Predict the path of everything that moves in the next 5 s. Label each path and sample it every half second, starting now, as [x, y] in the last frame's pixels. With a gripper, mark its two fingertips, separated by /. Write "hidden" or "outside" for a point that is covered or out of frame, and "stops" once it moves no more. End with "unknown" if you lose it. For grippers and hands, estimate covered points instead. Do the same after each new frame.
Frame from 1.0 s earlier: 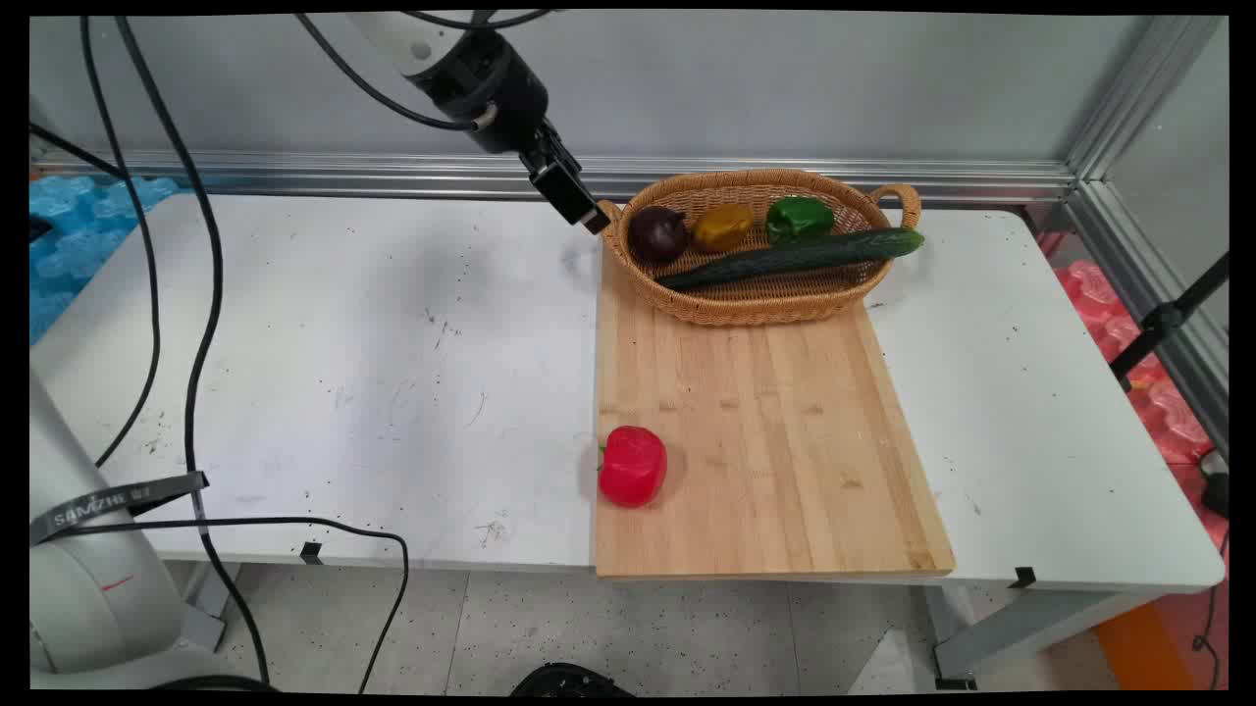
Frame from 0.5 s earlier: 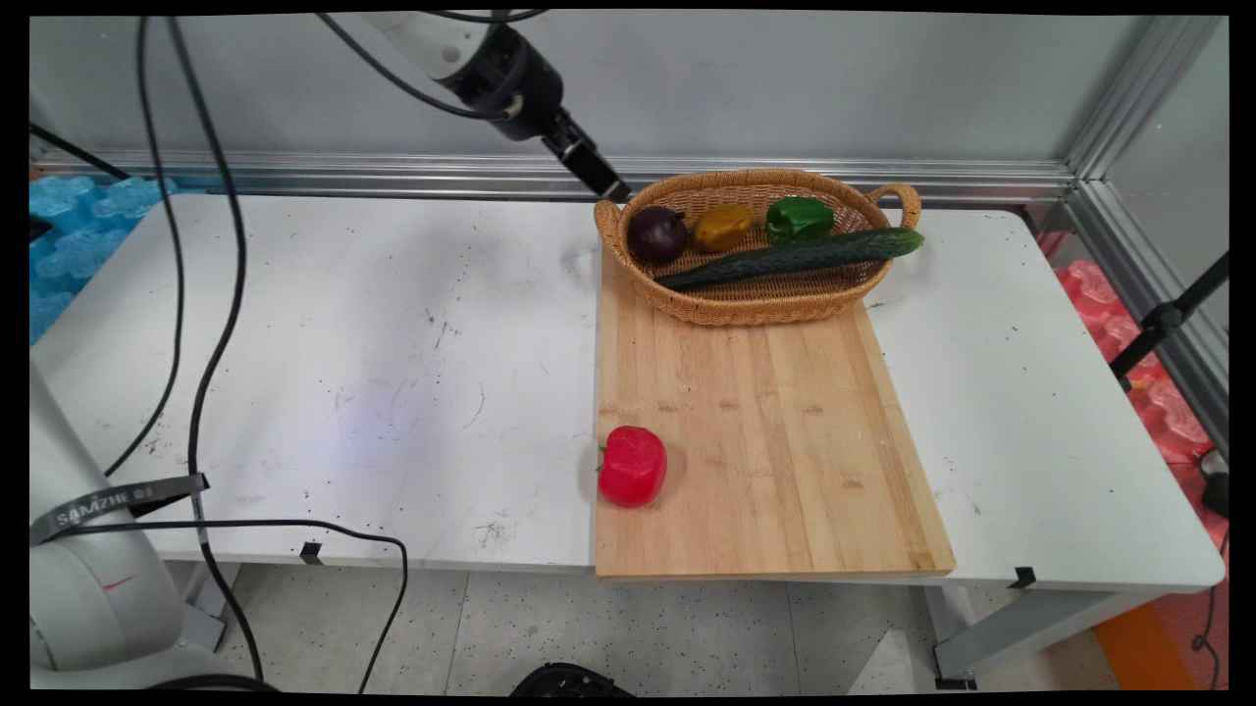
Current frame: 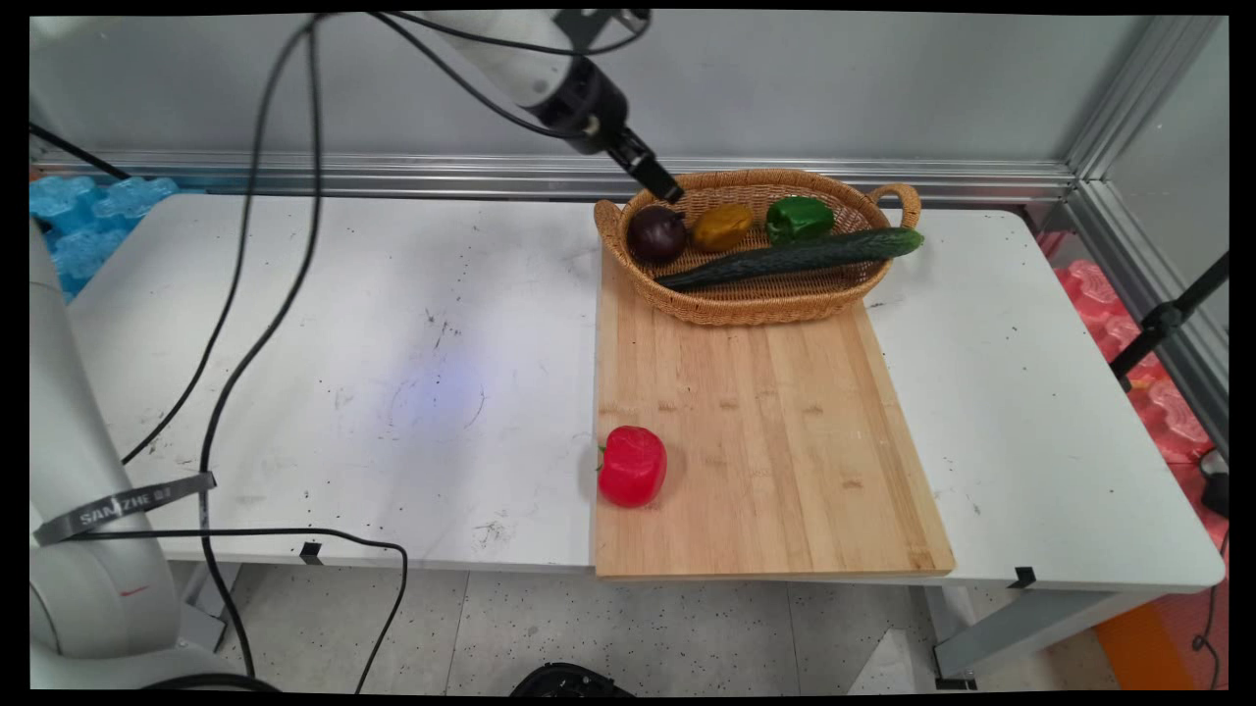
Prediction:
yellow potato: [722, 227] [722, 227] [722, 227] [724, 219] [728, 195] [747, 208] [782, 262] [818, 317] [841, 388] [847, 444] [844, 471]
robot gripper: [677, 202]/[675, 192] [700, 217]/[696, 200] [723, 233]/[716, 208] [739, 235]/[732, 206] [744, 211]/[737, 184] [759, 225]/[755, 198] [788, 283]/[788, 252] [817, 341]/[821, 306] [829, 414]/[843, 376] [835, 472]/[853, 433] [834, 502]/[856, 461]

